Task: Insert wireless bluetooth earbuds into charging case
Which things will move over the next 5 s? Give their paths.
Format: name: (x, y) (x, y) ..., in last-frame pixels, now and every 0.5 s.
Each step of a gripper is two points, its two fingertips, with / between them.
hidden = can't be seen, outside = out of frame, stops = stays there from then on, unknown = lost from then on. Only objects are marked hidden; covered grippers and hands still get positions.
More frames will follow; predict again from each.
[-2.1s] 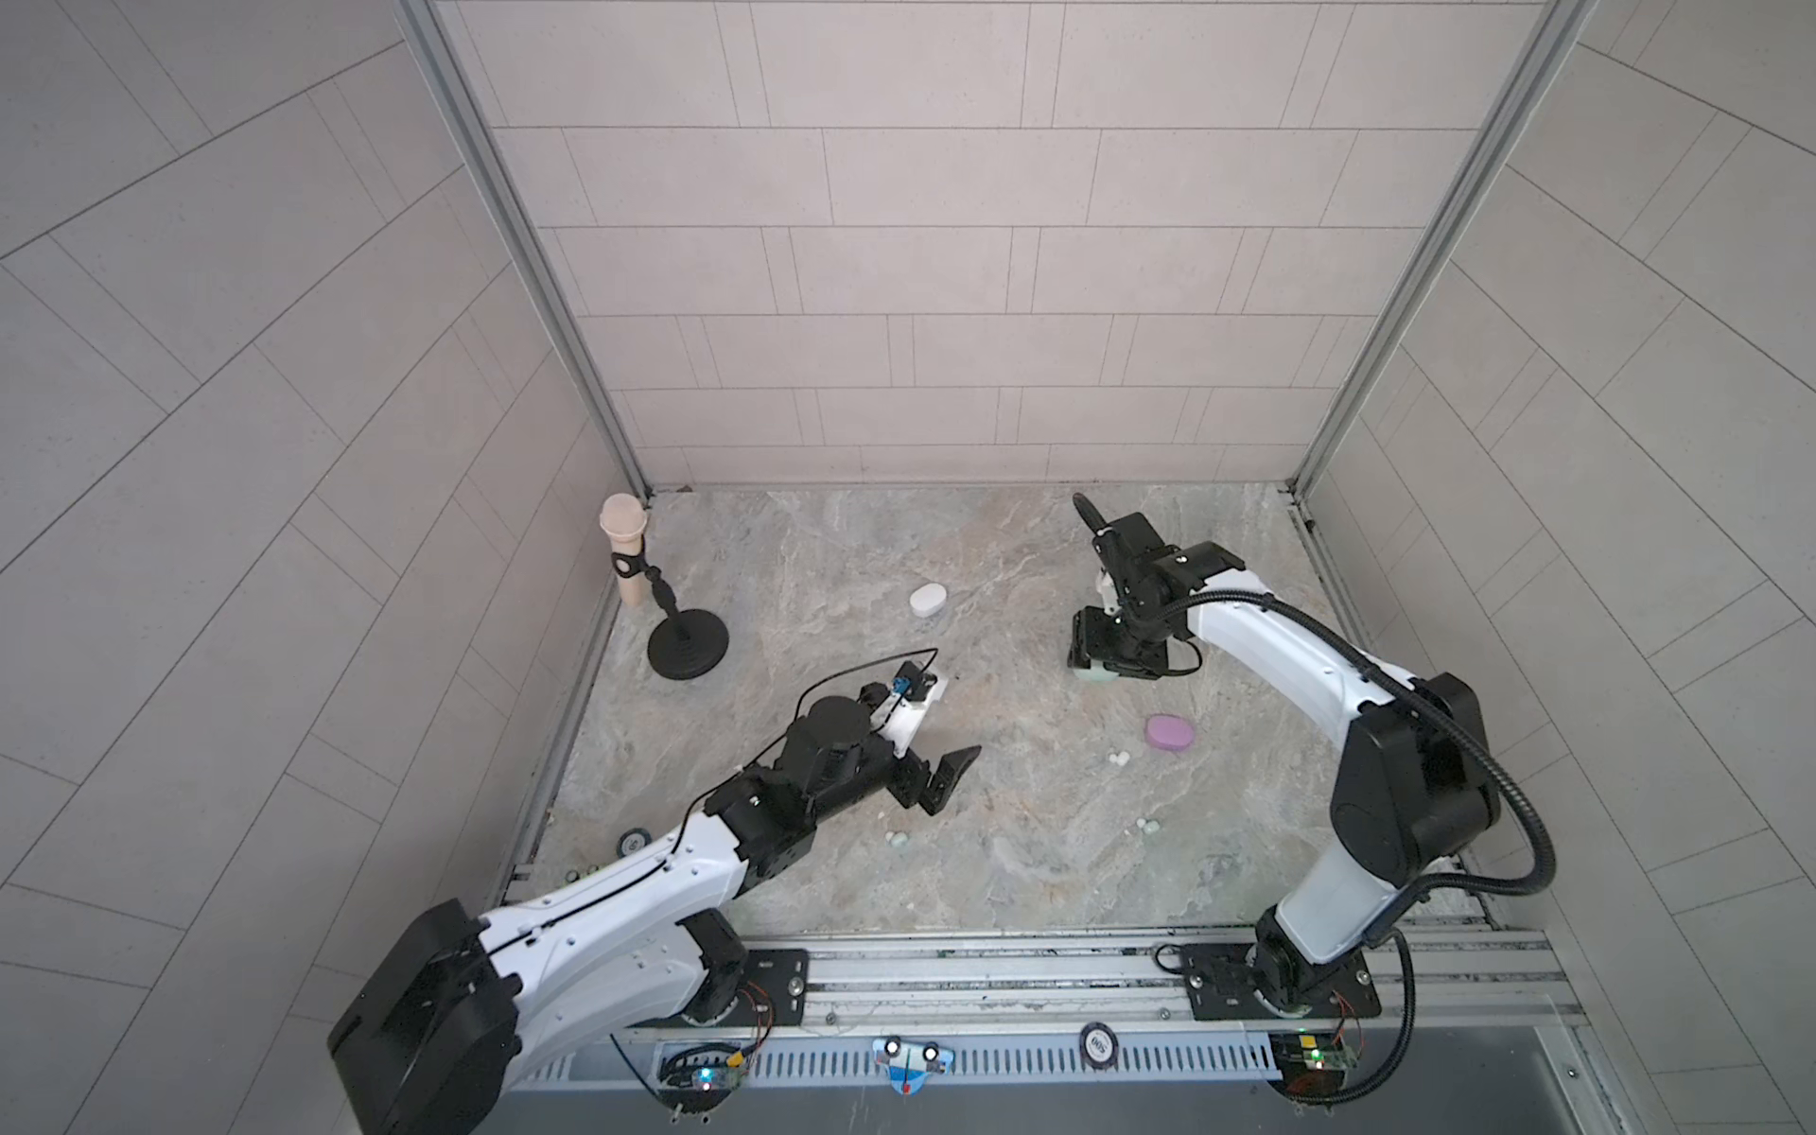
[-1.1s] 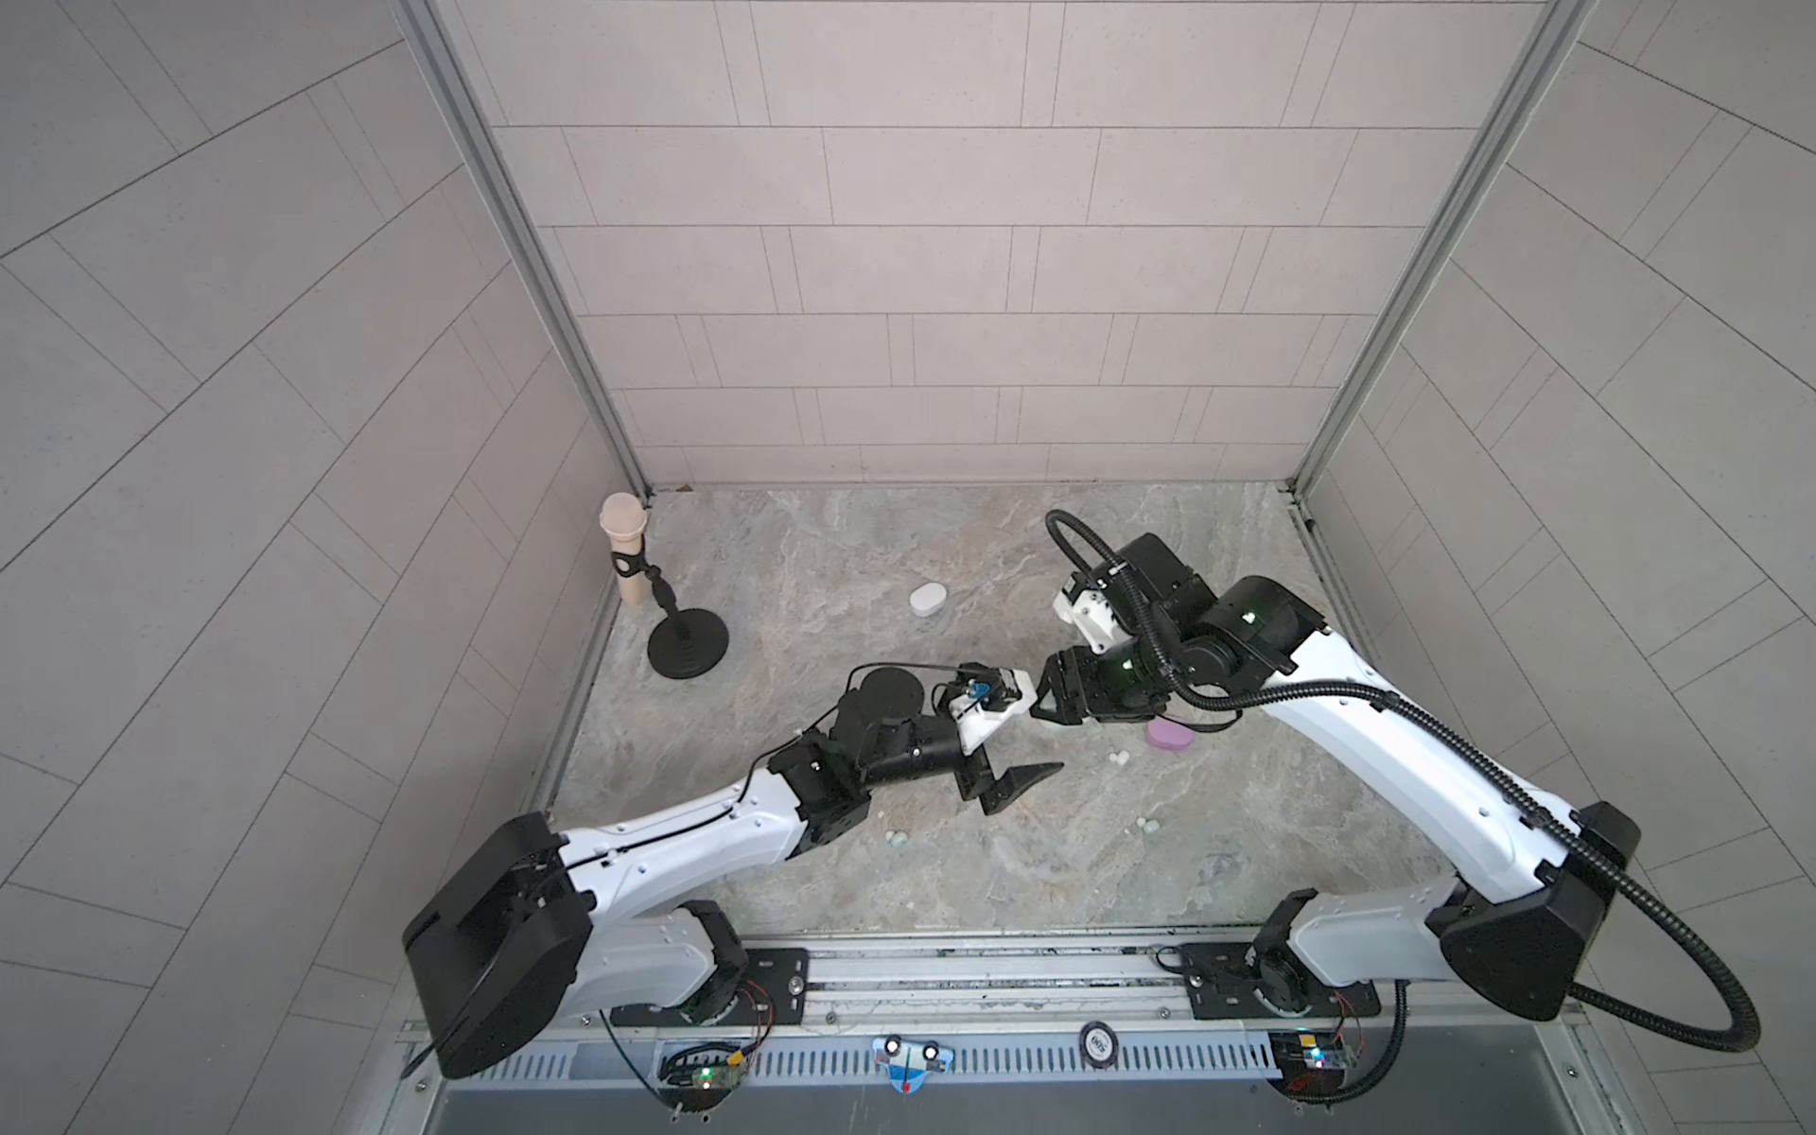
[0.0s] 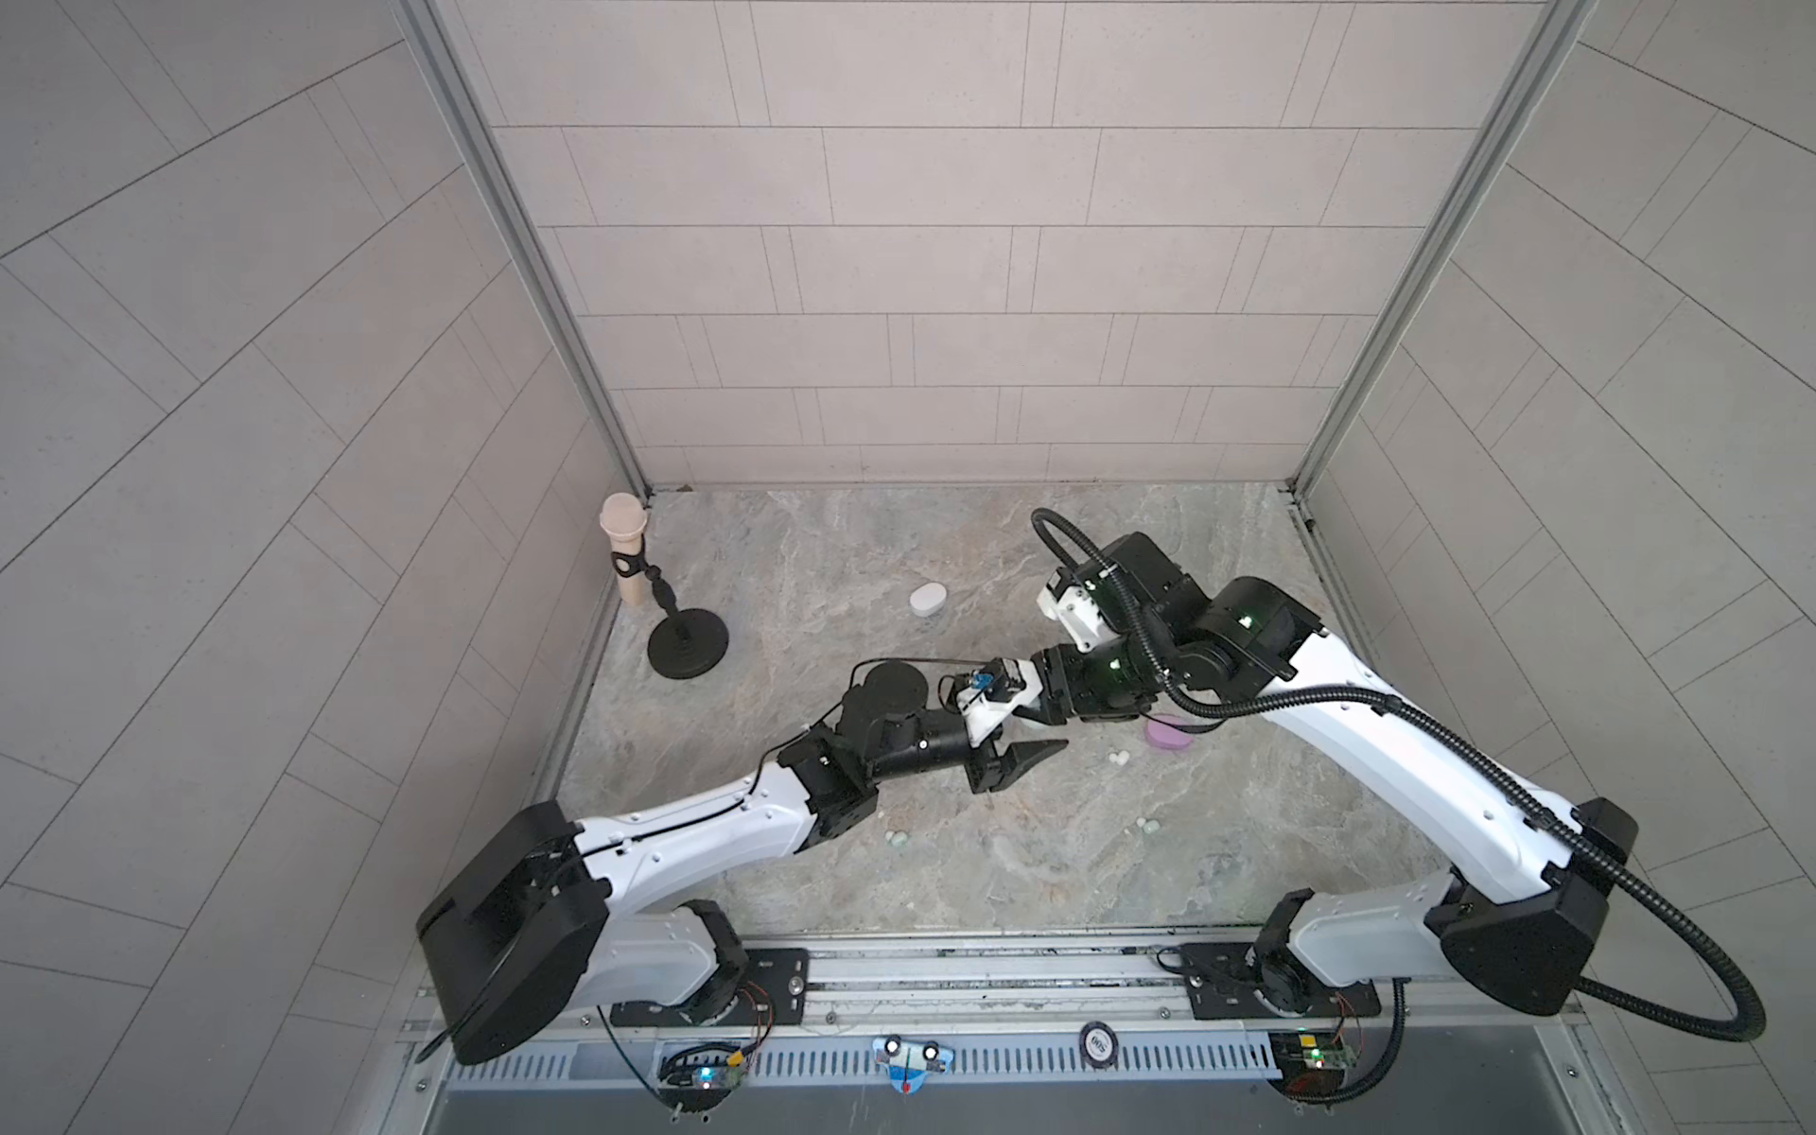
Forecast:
mint green charging case: (1039, 707) (1035, 707) (1033, 707) (1030, 704) (1027, 719) (1025, 744) (1026, 746) (1021, 743) (1020, 741) (1004, 732) (982, 719)
left gripper: (1070, 741)/(1041, 692) (1067, 732)/(1041, 695) (1064, 732)/(1039, 695) (1064, 729)/(1036, 693) (1057, 739)/(1032, 701) (1050, 767)/(1024, 724) (1049, 774)/(1024, 726) (1047, 772)/(1021, 724) (1045, 776)/(1018, 729) (1031, 768)/(1003, 726) (1011, 753)/(983, 717)
right gripper: (1021, 704)/(1039, 718) (1019, 704)/(1036, 718) (1019, 704)/(1036, 718) (1016, 701)/(1036, 718) (1031, 701)/(1060, 728) (1057, 744)/(1107, 781) (1046, 765)/(1091, 802) (1038, 757)/(1084, 791) (1035, 728)/(1080, 767) (1041, 705)/(1088, 748) (1073, 728)/(1118, 762)

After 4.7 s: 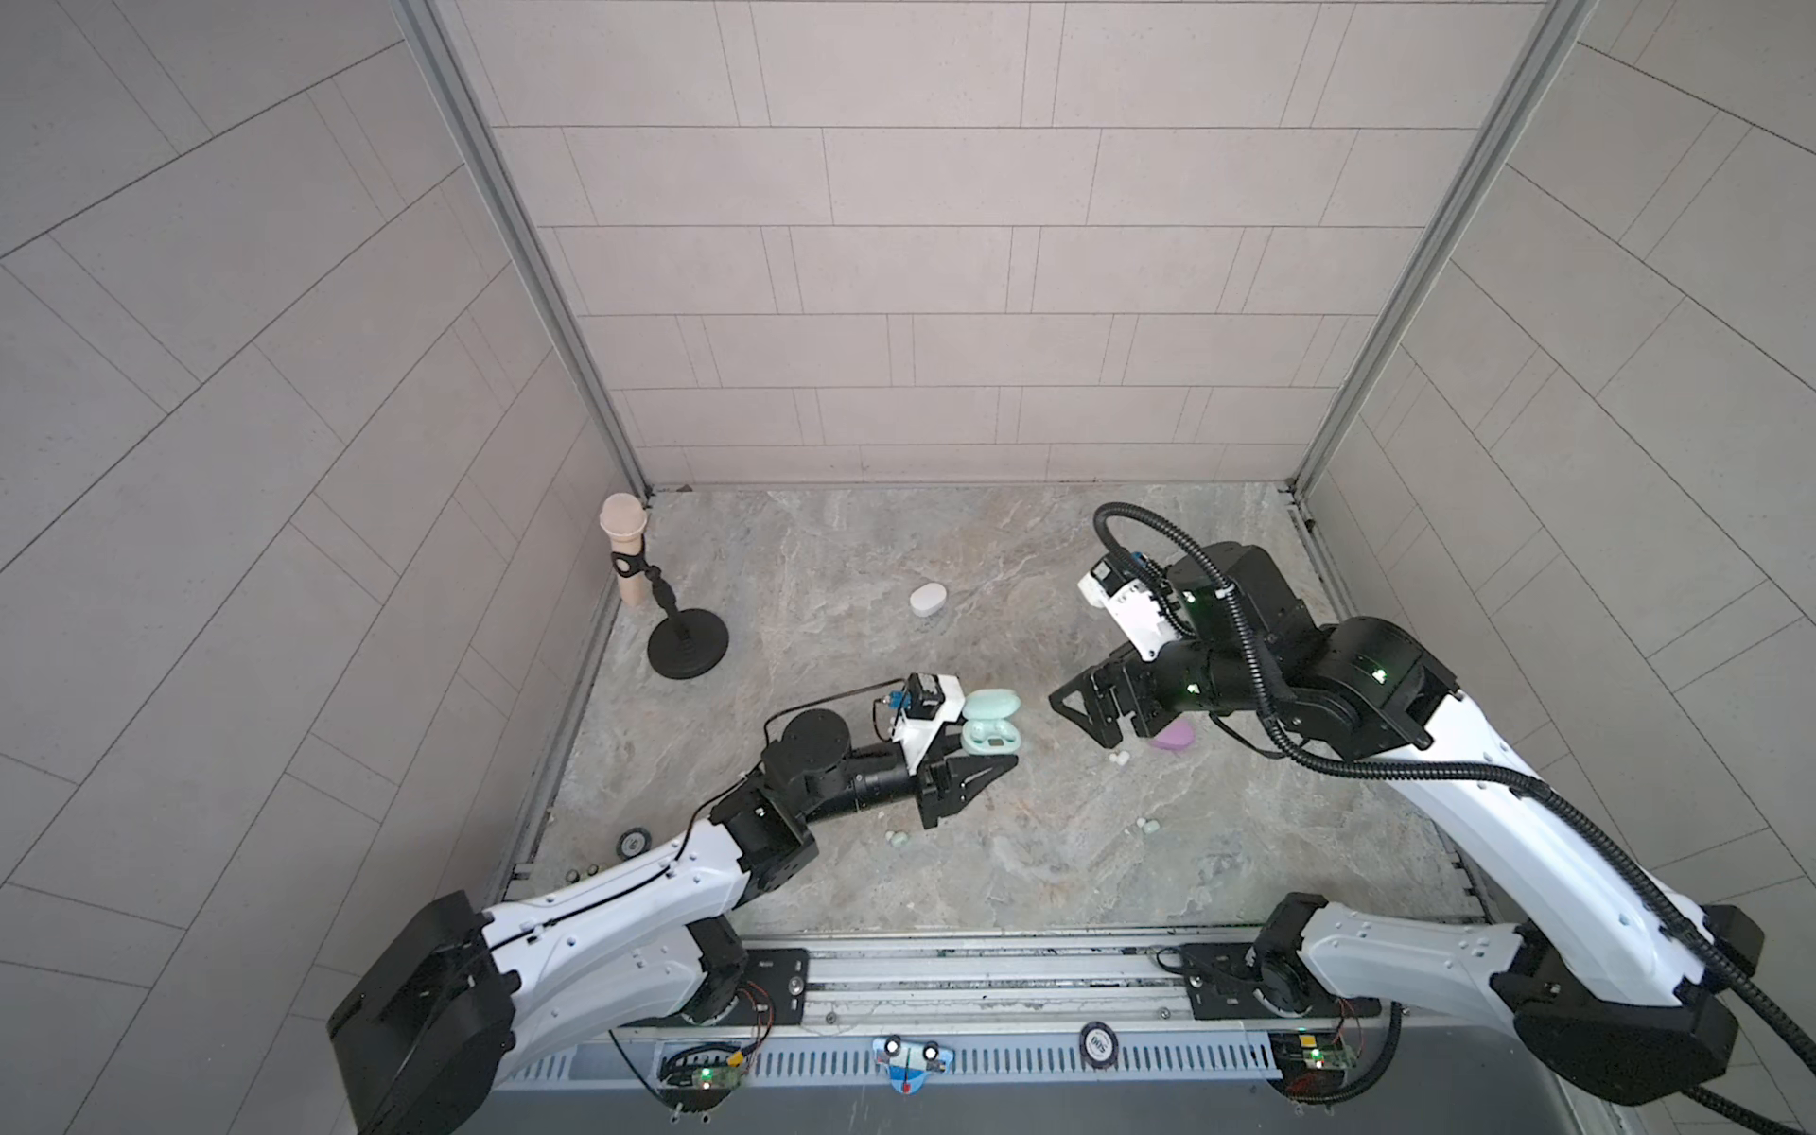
right gripper: (1050, 698)/(1098, 741) (1092, 755)/(1136, 780) (1126, 804)/(1168, 817) (1123, 815)/(1175, 836) (1107, 806)/(1161, 831) (1084, 800)/(1141, 829) (1064, 775)/(1121, 803) (1109, 803)/(1141, 812) stops

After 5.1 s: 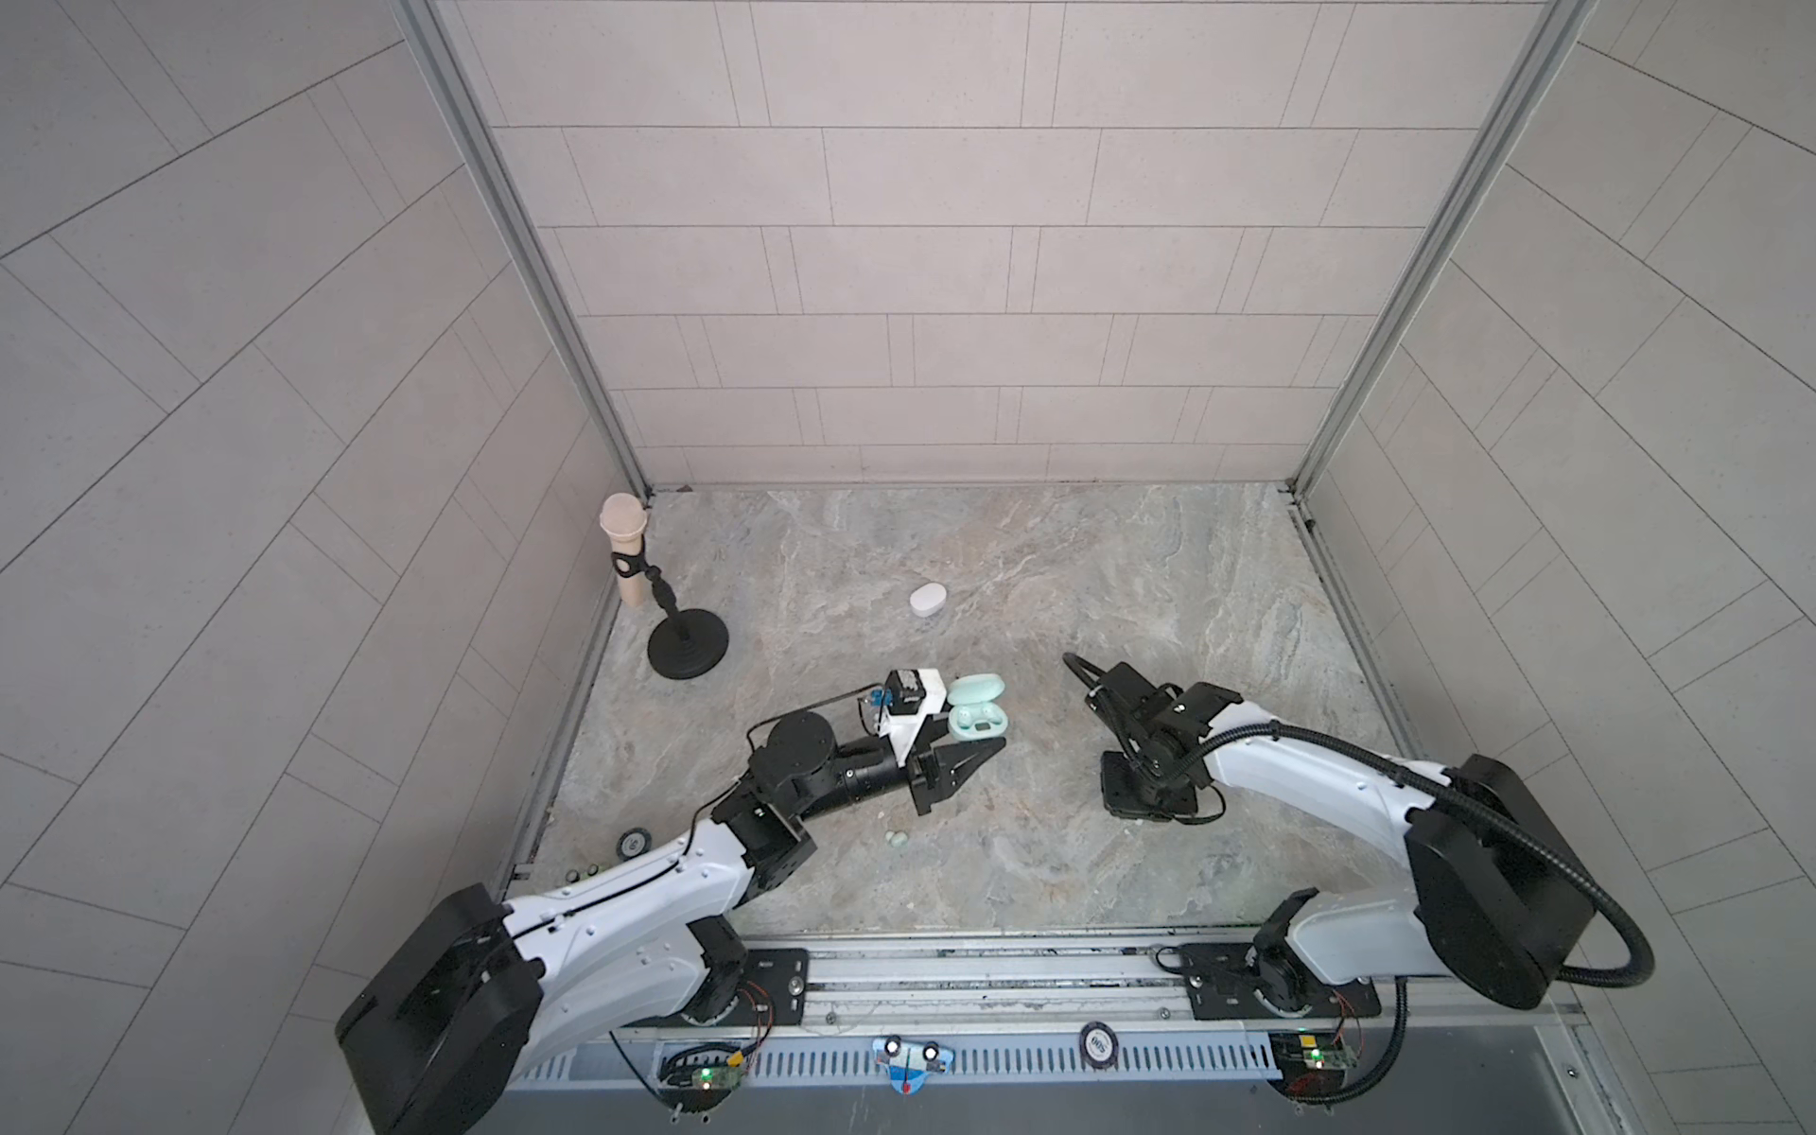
mint green charging case: (976, 707) (992, 698) (1021, 697) (1048, 700) (1052, 703) (1050, 700) (1050, 699) (1043, 702) (979, 666) (941, 632) (930, 606)
mint green earbud: hidden (1081, 707) (1074, 704) (1063, 703) (1058, 707) (1058, 708) (1056, 713) (1051, 719) (989, 681) (952, 646) (941, 621)
left gripper: (1007, 738)/(976, 707) (1024, 734)/(994, 700) (1050, 735)/(1023, 699) (1073, 740)/(1046, 703) (1077, 743)/(1050, 705) (1075, 742)/(1050, 703) (1075, 739)/(1050, 701) (1069, 742)/(1043, 705) (1010, 698)/(981, 667) (975, 660)/(944, 632) (964, 633)/(933, 606)
right gripper: (1112, 812)/(1129, 817) (1088, 732)/(1097, 742) (1073, 697)/(1077, 707) (1062, 695)/(1065, 703) (1056, 698)/(1058, 707) (1053, 699)/(1058, 708) (1047, 700)/(1056, 713) (1046, 701)/(1058, 715) (1032, 769)/(1077, 798) (990, 816)/(1047, 848) (934, 839)/(980, 863)

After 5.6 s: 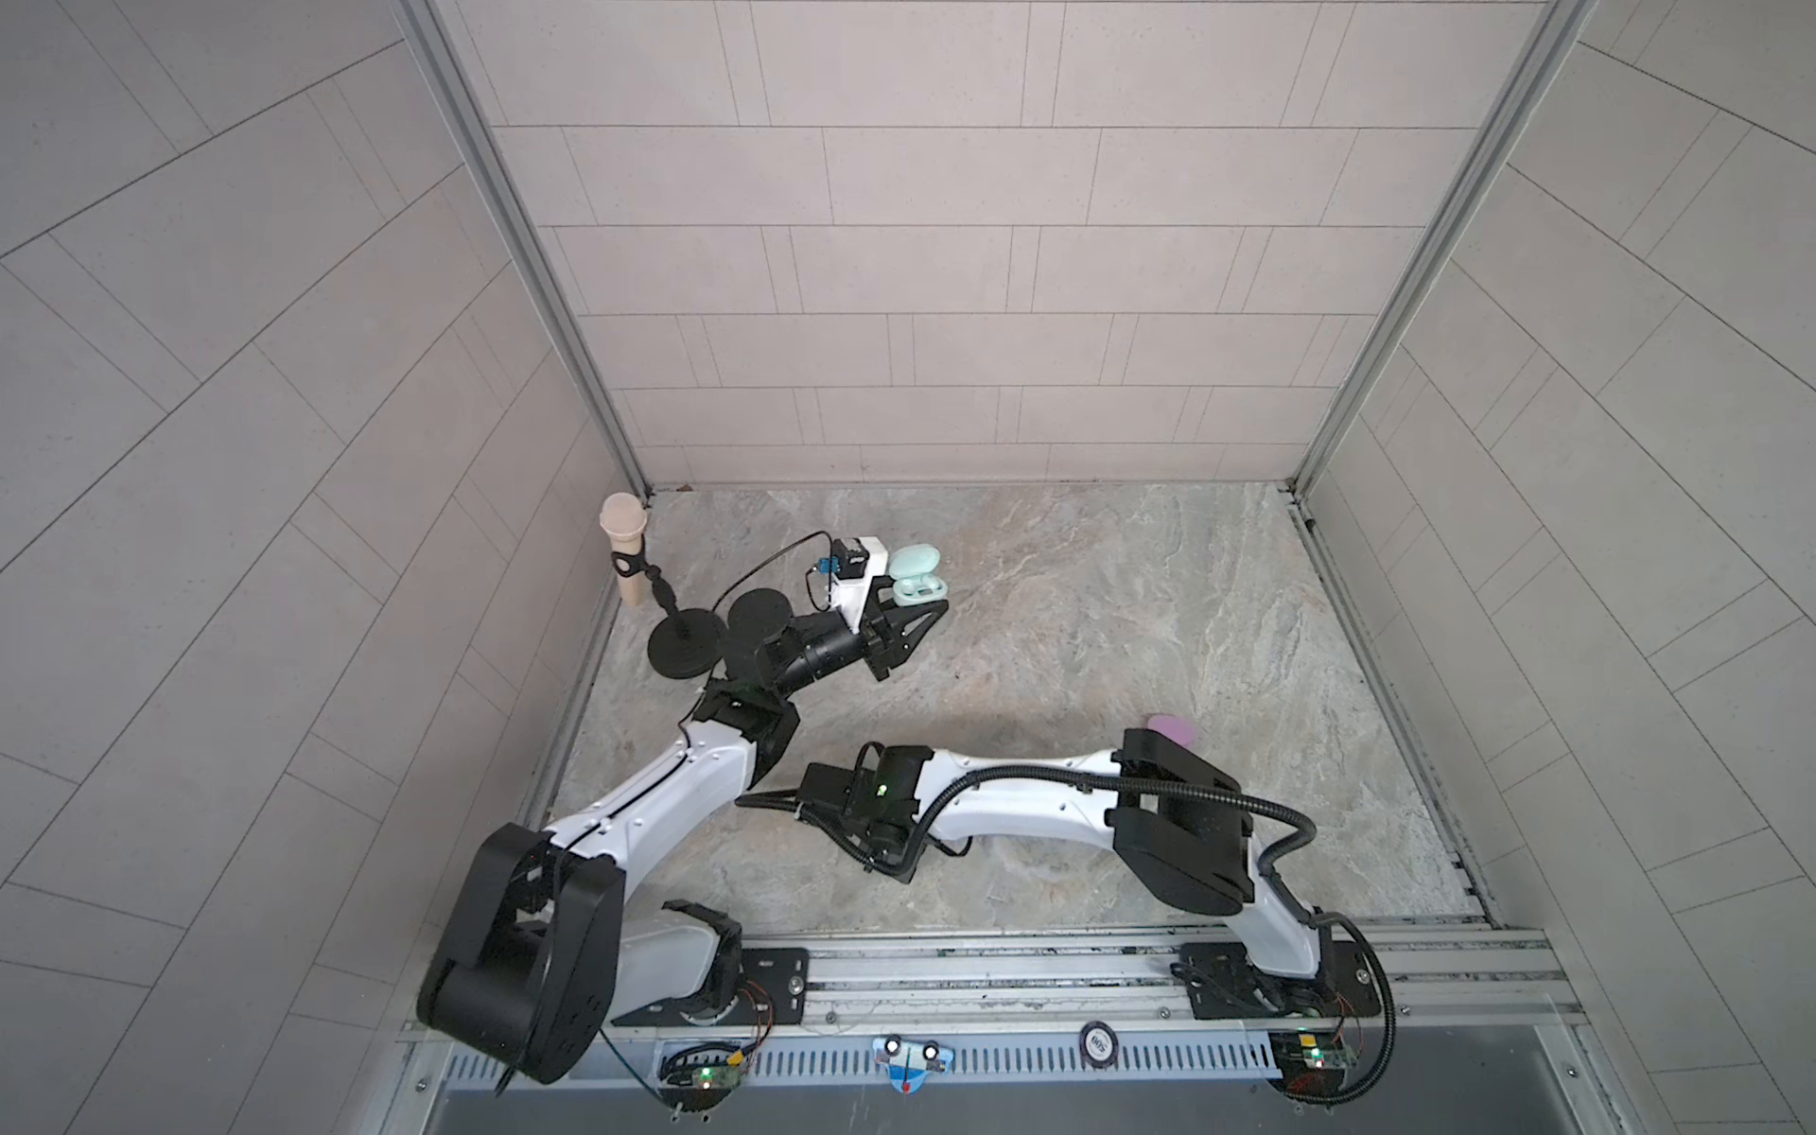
mint green charging case: (917, 576) (911, 571) (906, 566) (902, 562) (902, 564) (901, 566) (894, 573) (879, 596) (875, 620) stops
mint green earbud: (928, 590) (923, 585) (918, 580) (914, 576) (914, 578) (912, 580) (905, 585) (890, 607) (889, 631) stops
left gripper: (950, 602)/(919, 576) (944, 597)/(914, 572) (938, 593)/(909, 568) (934, 590)/(905, 565) (934, 590)/(905, 565) (933, 591)/(904, 566) (928, 596)/(897, 573) (915, 619)/(881, 596) (911, 645)/(877, 620) stops
right gripper: (866, 865)/(899, 880) (872, 854)/(900, 868) (878, 843)/(902, 857) (888, 829)/(908, 843) (916, 804)/(936, 816) (946, 782)/(964, 793) (979, 775)/(990, 783) (1005, 741)/(1019, 747) (984, 739)/(1010, 737) stops

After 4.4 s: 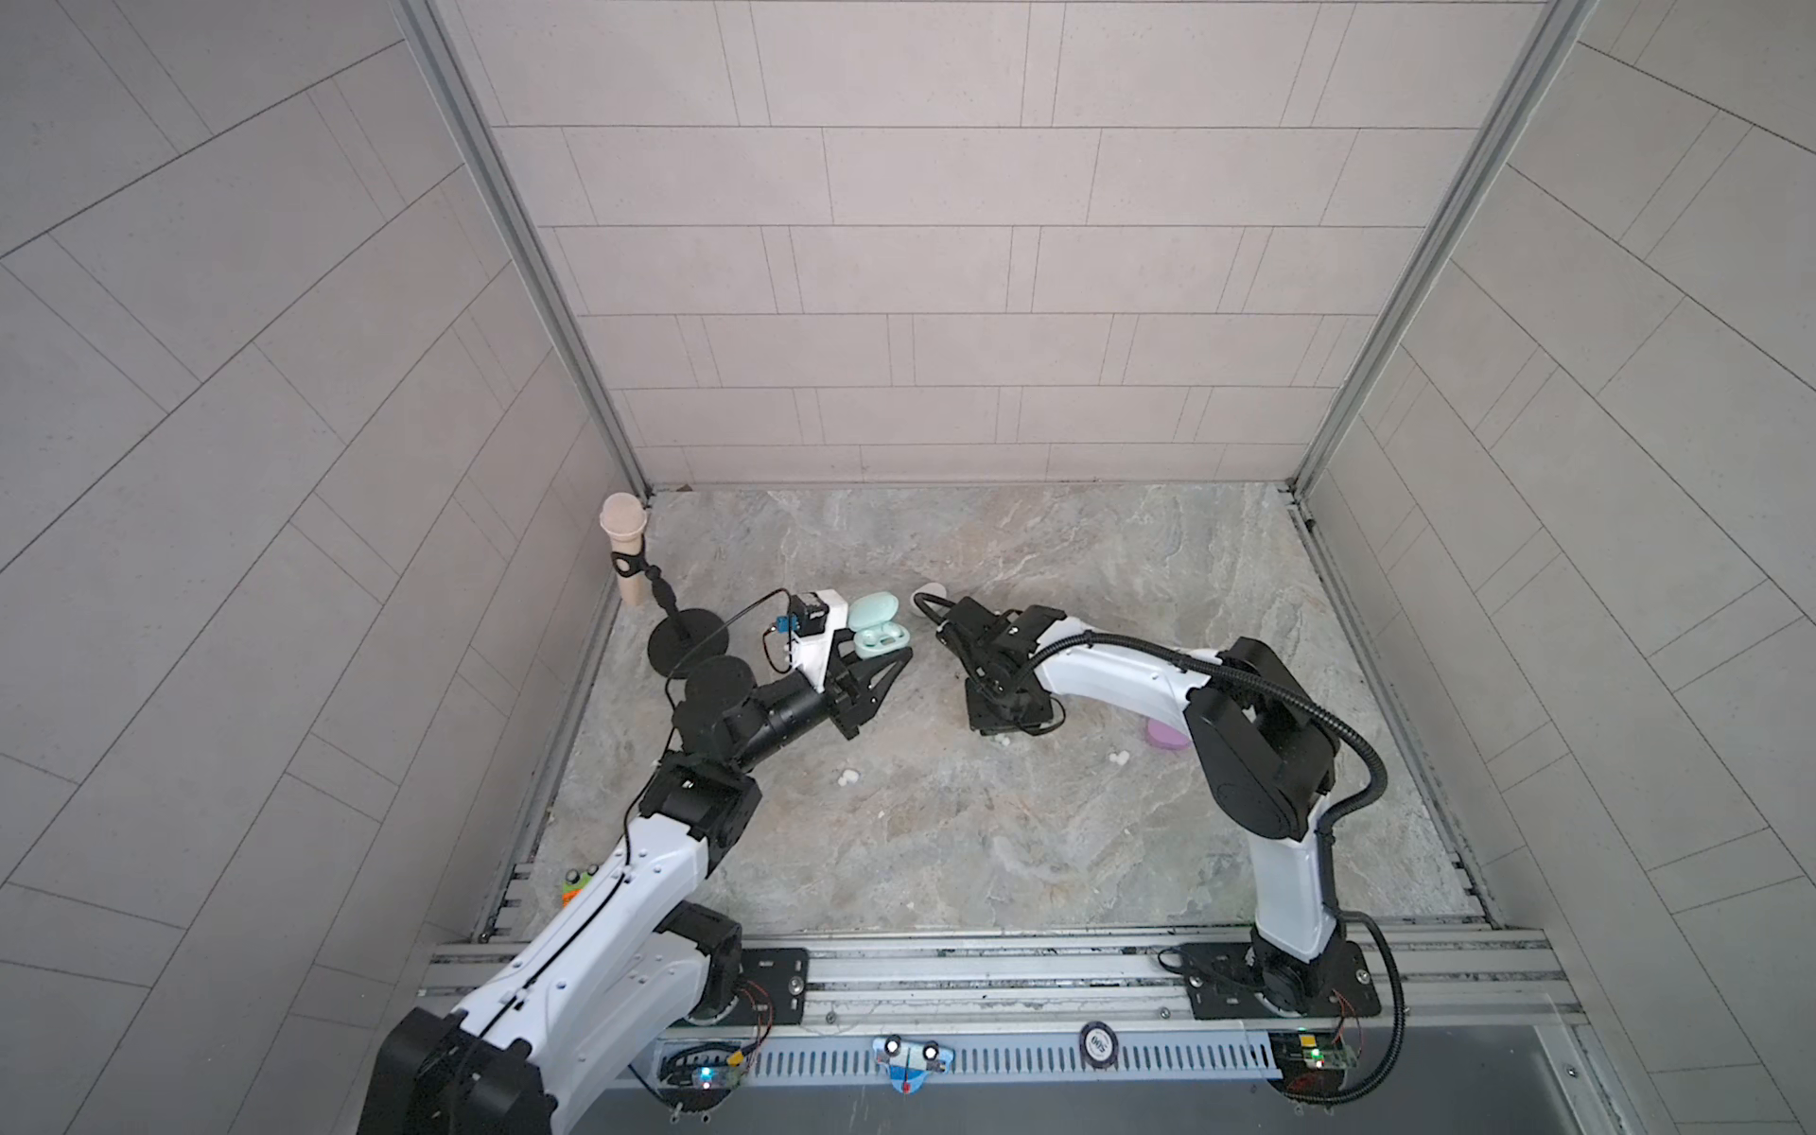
mint green charging case: (877, 624) (877, 624) (886, 632) (894, 639) (926, 655) (960, 670) (988, 680) stops
mint green earbud: (891, 636) (891, 636) (900, 643) (909, 651) (938, 670) (972, 684) (999, 695) hidden hidden hidden hidden
mint green earbud: (1007, 741) (1007, 741) hidden hidden hidden hidden (992, 673) (984, 677) stops
left gripper: (914, 650)/(880, 624) (914, 650)/(880, 624) (921, 659)/(888, 632) (929, 667)/(897, 639) (957, 684)/(929, 655) (990, 700)/(961, 670) (1016, 712)/(988, 681) stops
right gripper: (979, 732)/(1010, 735) (979, 738)/(1007, 738) (995, 730)/(1016, 731) (1012, 723)/(1025, 725) (1032, 692)/(1037, 703) (1012, 676)/(1016, 688) (993, 664)/(996, 676) (980, 666)/(985, 677) (968, 667)/(973, 678) (974, 671)/(979, 682) (983, 674)/(989, 686)

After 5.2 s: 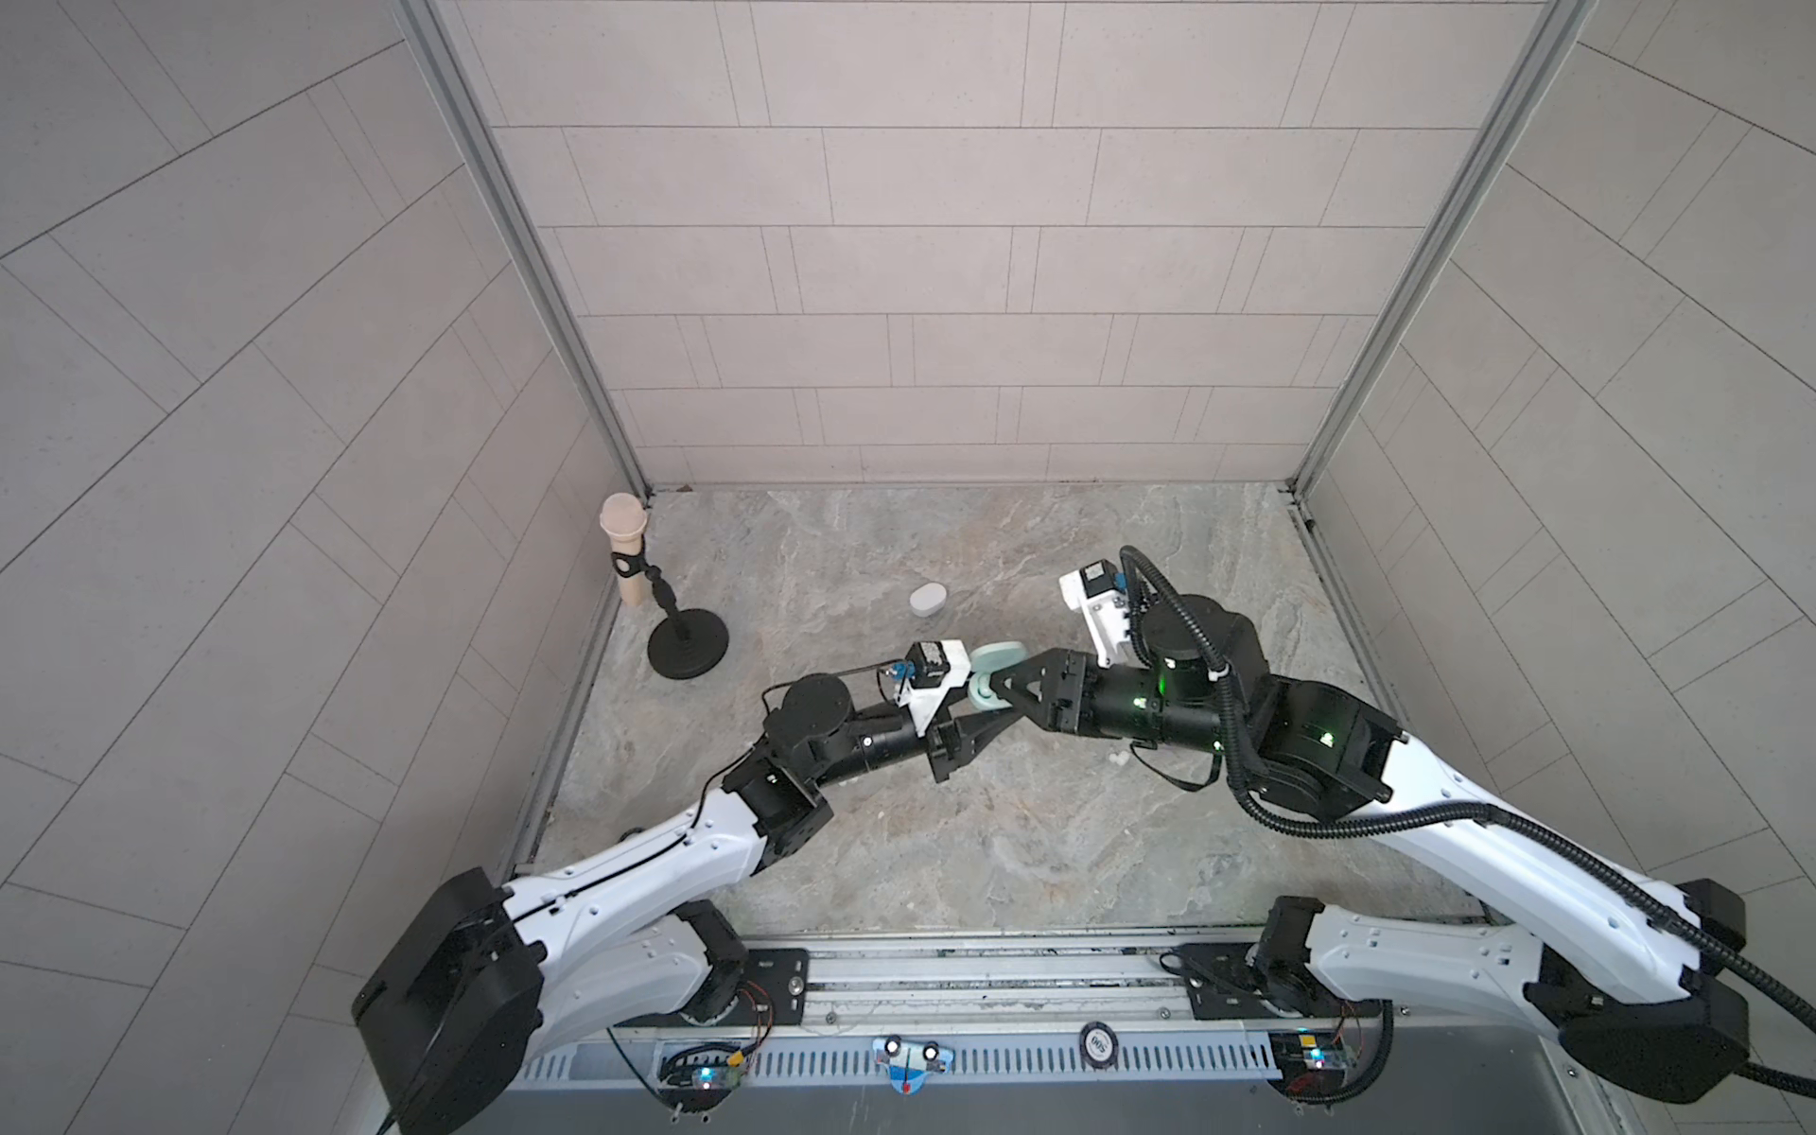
left gripper: (1024, 709)/(996, 678) (1027, 707)/(996, 676) (1023, 713)/(992, 678) (1020, 717)/(990, 678) (1016, 720)/(988, 678) (1011, 726)/(985, 678) (1010, 726)/(985, 676) (1010, 731)/(978, 672) (1010, 737)/(970, 669) (991, 740)/(939, 673) (968, 729)/(905, 675)
right gripper: (987, 675)/(993, 687) (1013, 653)/(1019, 665) (994, 648)/(1004, 667) (991, 680)/(1006, 705) (970, 686)/(990, 714) (963, 687)/(982, 713) (962, 687)/(979, 712) (973, 683)/(990, 708) (987, 678)/(1004, 704) (1043, 669)/(1056, 692) (1107, 667)/(1118, 681)

